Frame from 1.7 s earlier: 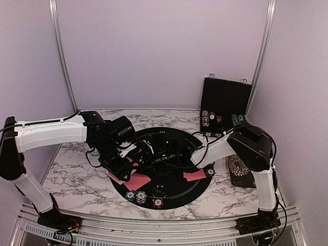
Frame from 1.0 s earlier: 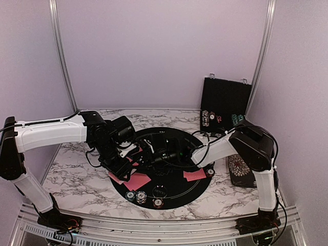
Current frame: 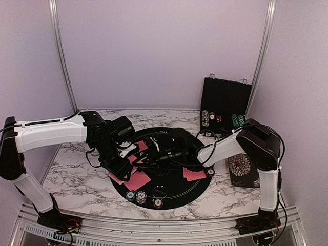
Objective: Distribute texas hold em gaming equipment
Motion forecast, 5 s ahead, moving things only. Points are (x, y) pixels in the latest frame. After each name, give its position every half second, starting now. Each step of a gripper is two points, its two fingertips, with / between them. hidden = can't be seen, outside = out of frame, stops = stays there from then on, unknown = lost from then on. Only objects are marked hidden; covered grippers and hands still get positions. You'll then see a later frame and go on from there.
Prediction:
red-backed playing card: (130, 164) (129, 164) (131, 163) (135, 160) (144, 153) (162, 141) (165, 138) (159, 147) (156, 153) (156, 158) (158, 158)
right gripper: (134, 162)/(136, 166) (136, 162)/(137, 165) (138, 161)/(139, 163) (143, 157)/(144, 159) (154, 149)/(155, 151) (169, 139)/(170, 141) (169, 138)/(170, 139) (159, 147)/(161, 148) (155, 153)/(157, 155) (153, 157)/(156, 160) (156, 156)/(160, 164)

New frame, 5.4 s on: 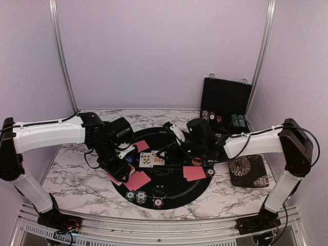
red-backed playing card: (121, 173) (122, 173) (123, 173) (124, 172) (126, 171) (127, 169) (128, 168) (129, 166) stops
right gripper: (156, 154)/(165, 161) (149, 159)/(155, 166) (139, 164)/(143, 173) (134, 164)/(138, 173) (131, 163)/(136, 173) (132, 164)/(135, 172) (132, 164)/(136, 170) (133, 164)/(136, 168) (133, 163)/(136, 167) (136, 163)/(138, 165) (138, 163)/(139, 166)

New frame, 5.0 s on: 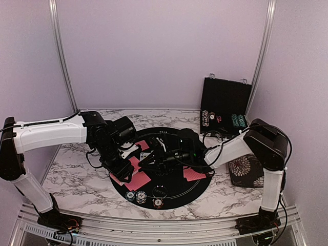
red-backed playing card: (130, 166) (130, 166) (136, 159) (152, 152) (169, 137) (169, 139) (162, 146) (161, 153) (164, 160) stops
right gripper: (138, 163)/(139, 166) (140, 163)/(141, 165) (146, 157)/(147, 159) (162, 150)/(163, 152) (175, 137)/(176, 139) (171, 140)/(173, 142) (164, 146)/(166, 147) (161, 152)/(163, 154) (160, 159)/(164, 164) (169, 148)/(175, 154) (168, 154)/(172, 158)

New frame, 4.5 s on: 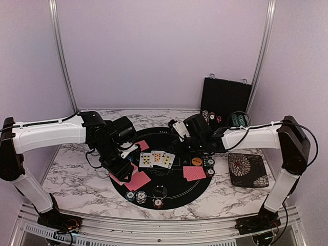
right gripper: (170, 147)/(176, 154) (168, 154)/(172, 158) (168, 159)/(170, 161) (164, 155)/(167, 157) (167, 149)/(170, 151) (175, 144)/(181, 146) (179, 149)/(189, 149) (180, 151)/(189, 148) (182, 152)/(188, 147) (182, 152)/(188, 147) (180, 151)/(185, 146)

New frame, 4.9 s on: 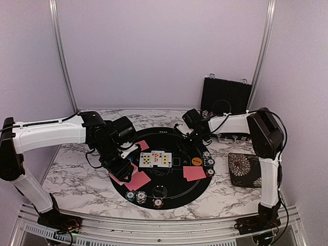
deck of red-backed cards: (124, 175) (120, 174) (116, 173) (113, 172) (112, 172) (111, 172) (111, 172) (111, 172) (111, 172) (113, 172) (116, 171)
red-backed playing card: (124, 173) (120, 172) (117, 171) (113, 171) (112, 171) (112, 171) (112, 171) (112, 171) (112, 171) (113, 170) (116, 169)
black and red triangular marker: (184, 147) (176, 145) (167, 142) (157, 140) (145, 143) (140, 143) (137, 141) (135, 140) stops
left gripper: (129, 181)/(125, 182) (125, 181)/(121, 182) (122, 180)/(117, 181) (118, 179)/(114, 180) (117, 179)/(113, 180) (116, 179)/(112, 180) (116, 179)/(112, 180) (116, 179)/(112, 180) (116, 179)/(112, 180) (118, 178)/(114, 180) (121, 177)/(117, 179)
right gripper: (182, 151)/(188, 147) (173, 149)/(179, 145) (164, 146)/(170, 142) (154, 144)/(160, 140) (142, 147)/(148, 143) (138, 147)/(144, 143) (134, 145)/(141, 142) (132, 144)/(139, 141) (131, 144)/(138, 140) (132, 133)/(138, 136) (147, 134)/(152, 140)

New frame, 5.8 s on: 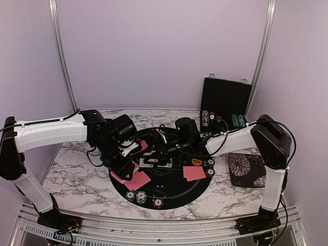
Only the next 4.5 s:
red-backed playing card: (125, 171) (126, 170) (127, 168) (127, 166) (128, 165) (129, 164) (130, 163) (129, 164) (129, 166) (131, 164)
right gripper: (143, 153)/(144, 161) (138, 155)/(140, 164) (134, 158)/(137, 166) (132, 159)/(136, 167) (132, 160)/(136, 167) (133, 161)/(136, 166) (133, 161)/(136, 164) (134, 161)/(135, 164) (136, 163)/(138, 165) (139, 161)/(140, 163)

